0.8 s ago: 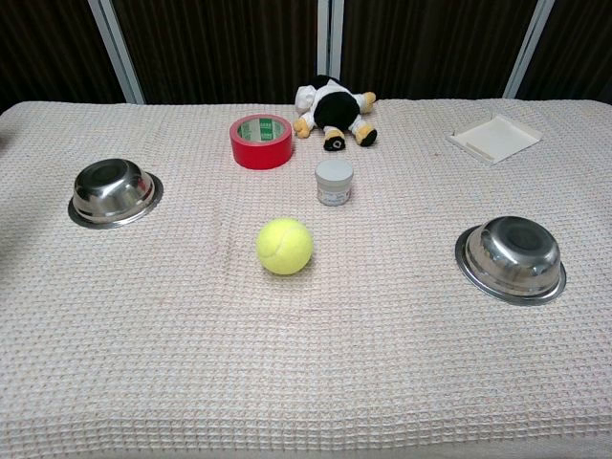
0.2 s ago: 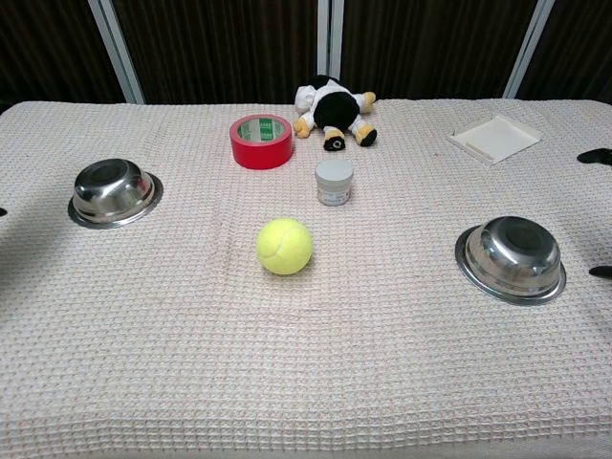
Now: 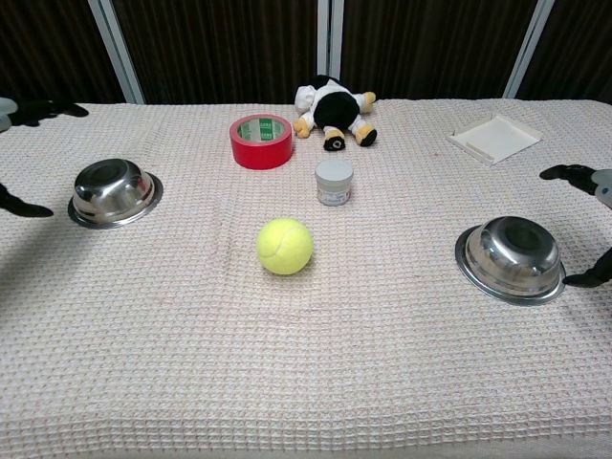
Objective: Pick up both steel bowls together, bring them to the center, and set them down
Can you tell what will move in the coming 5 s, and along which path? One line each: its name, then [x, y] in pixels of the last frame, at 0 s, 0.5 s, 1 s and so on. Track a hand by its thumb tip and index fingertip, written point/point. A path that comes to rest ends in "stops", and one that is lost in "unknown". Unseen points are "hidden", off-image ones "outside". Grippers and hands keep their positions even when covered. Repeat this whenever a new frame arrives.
steel bowl: [115, 194] [115, 194] [114, 195] [111, 197] [53, 5] [158, 33] [249, 36] [236, 32] [167, 33] [86, 114] [81, 172]
steel bowl: [511, 260] [511, 260] [509, 256] [507, 248] [552, 113] [449, 36] [301, 34] [309, 32] [384, 36] [508, 174] [543, 240]
left robot hand: [53, 213]/[88, 113] [81, 223]/[133, 152] [91, 224]/[142, 164] [90, 216]/[138, 166] [57, 28]/[62, 0] [142, 13]/[134, 0] [256, 6]/[234, 0] [235, 2]/[218, 0] [176, 29]/[163, 0] [78, 133]/[104, 76] [51, 194]/[102, 117]
right robot hand: [563, 280]/[540, 175] [521, 294]/[493, 199] [515, 296]/[491, 204] [512, 283]/[491, 203] [534, 161]/[564, 57] [420, 57]/[469, 0] [272, 32]/[320, 0] [281, 28]/[330, 0] [358, 44]/[406, 0] [499, 207]/[509, 125] [547, 277]/[540, 172]

